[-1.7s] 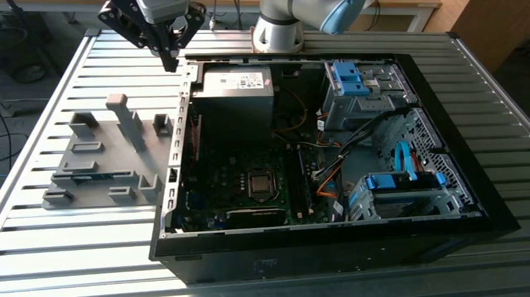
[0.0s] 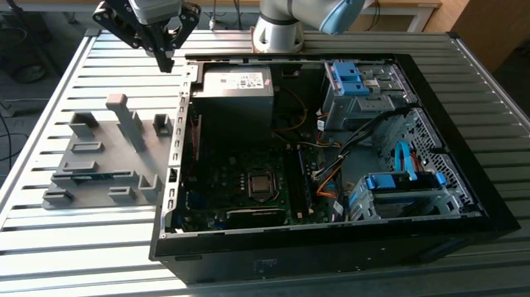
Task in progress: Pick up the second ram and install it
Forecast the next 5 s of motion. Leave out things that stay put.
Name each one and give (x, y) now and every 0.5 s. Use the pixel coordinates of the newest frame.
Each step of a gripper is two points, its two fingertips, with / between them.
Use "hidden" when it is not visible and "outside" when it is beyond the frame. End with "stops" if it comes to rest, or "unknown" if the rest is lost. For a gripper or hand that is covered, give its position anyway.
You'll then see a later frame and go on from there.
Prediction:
gripper: (168, 70)/(168, 70) (167, 70)/(167, 70) (166, 70)/(166, 70) (165, 70)/(164, 70) (164, 70)/(163, 70) (163, 70)/(162, 70) (162, 71)/(161, 71) (161, 71)/(160, 71) stops

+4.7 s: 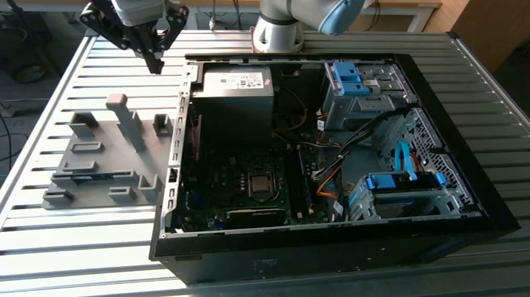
gripper: (158, 71)/(158, 71) (157, 71)/(157, 71) (156, 71)/(155, 71) (154, 71)/(154, 71) (146, 72)/(146, 72) (144, 72)/(143, 72) (143, 72)/(143, 72) (137, 73)/(136, 73) (132, 76)/(132, 76) (128, 79)/(128, 79) (118, 80)/(118, 80)

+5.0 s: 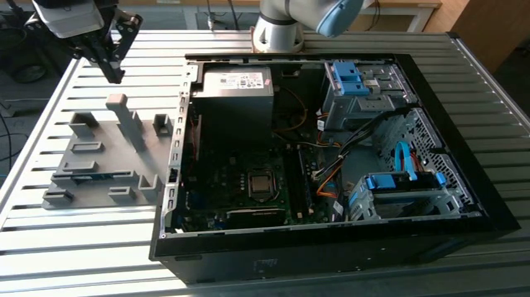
gripper: (118, 80)/(118, 80) (109, 81)/(108, 81) (102, 81)/(101, 81) (93, 81)/(93, 81) (85, 83)/(85, 83) (77, 86)/(76, 86) (70, 90)/(70, 90) (66, 92)/(65, 92) stops

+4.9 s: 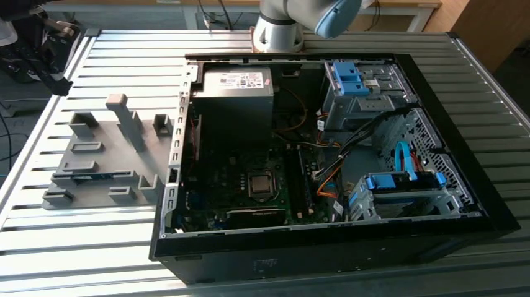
gripper: (65, 92)/(65, 92) (64, 92)/(64, 92) (61, 92)/(61, 92) (58, 92)/(58, 92) (55, 92)/(54, 92) (52, 92)/(52, 92) (49, 92)/(48, 92) (45, 92)/(45, 92) (42, 93)/(41, 93) (38, 93)/(38, 93) (36, 93)/(36, 93)

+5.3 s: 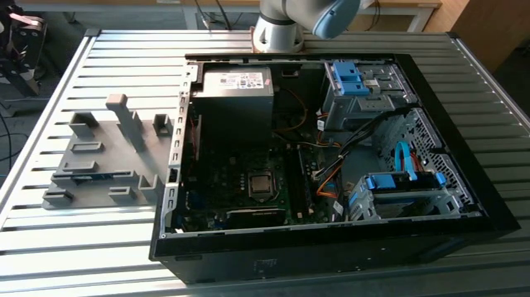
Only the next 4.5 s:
gripper: (35, 93)/(35, 93) (34, 93)/(33, 93) (32, 93)/(31, 93) (30, 93)/(30, 93) (29, 93)/(29, 93) (27, 93)/(27, 93) (26, 93)/(26, 93) stops

